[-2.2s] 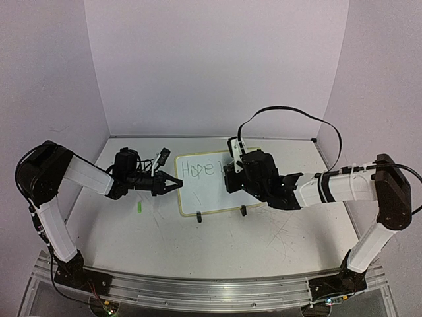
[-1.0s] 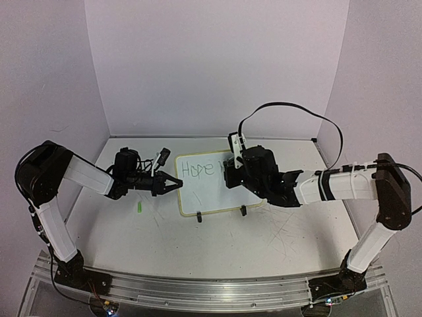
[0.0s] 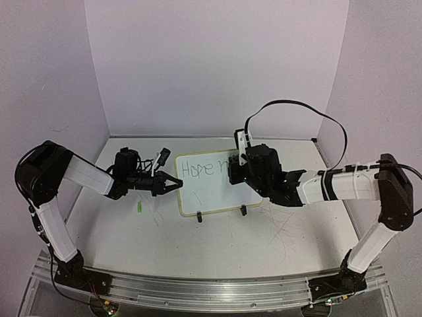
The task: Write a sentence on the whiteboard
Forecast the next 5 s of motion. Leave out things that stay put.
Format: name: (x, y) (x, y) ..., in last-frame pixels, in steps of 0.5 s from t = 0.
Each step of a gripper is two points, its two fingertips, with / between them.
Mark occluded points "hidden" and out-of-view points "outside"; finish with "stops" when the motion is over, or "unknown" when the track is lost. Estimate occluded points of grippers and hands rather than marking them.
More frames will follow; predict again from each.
green marker: (232, 161) (234, 166) (235, 168) (238, 164) (238, 165) (238, 165) (240, 163) (240, 159) (238, 159) (238, 163) (240, 166)
right gripper: (229, 160)/(233, 158) (231, 165)/(235, 163) (232, 168)/(235, 165) (235, 163)/(238, 160) (235, 165)/(238, 162) (235, 165)/(238, 162) (237, 163)/(240, 160) (237, 159)/(240, 156) (235, 158)/(238, 155) (235, 162)/(238, 159) (237, 165)/(240, 162)

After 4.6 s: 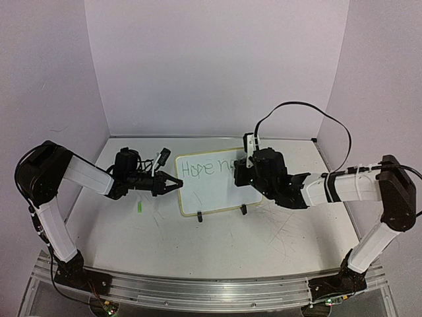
green marker: (238, 164) (241, 166) (244, 162) (247, 159) (247, 161) (247, 163) (248, 165) (246, 161) stops
right gripper: (235, 163)/(238, 160) (238, 165)/(241, 163) (241, 161)/(244, 158) (243, 158)/(247, 155) (244, 160)/(247, 157) (244, 162)/(247, 159) (244, 164)/(248, 162) (242, 161)/(245, 158) stops

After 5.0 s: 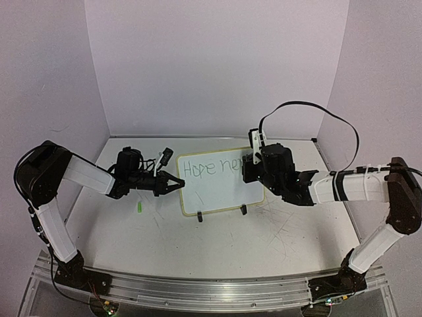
green marker: (246, 159) (246, 163) (247, 164) (247, 165) (247, 166) (248, 162) (249, 157) (254, 155) (253, 159) stops
right gripper: (243, 158)/(246, 156) (243, 162)/(246, 160) (244, 164)/(247, 161) (244, 164)/(247, 162) (244, 166)/(247, 163) (244, 161)/(248, 159) (246, 156)/(249, 153) (250, 154)/(254, 151) (250, 158)/(253, 155) (250, 159)/(253, 156) (253, 157)/(257, 154)

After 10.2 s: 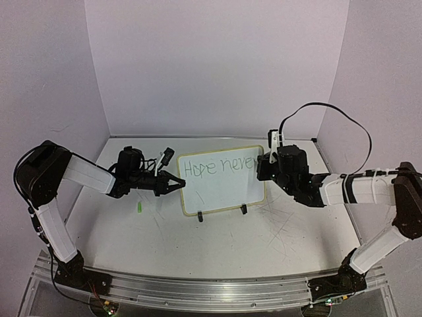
green marker: (261, 158) (261, 161) (260, 161) (260, 160) (259, 163) (259, 168) (259, 173) (240, 180) (229, 178) (221, 179) (216, 183)
right gripper: (258, 158)/(261, 155) (258, 161)/(261, 158) (257, 161)/(260, 158) (256, 159)/(260, 157) (256, 163)/(259, 160) (255, 168)/(259, 165) (255, 173)/(258, 169) (236, 180)/(239, 177) (225, 178)/(228, 175) (217, 179)/(221, 176) (212, 183)/(215, 179)

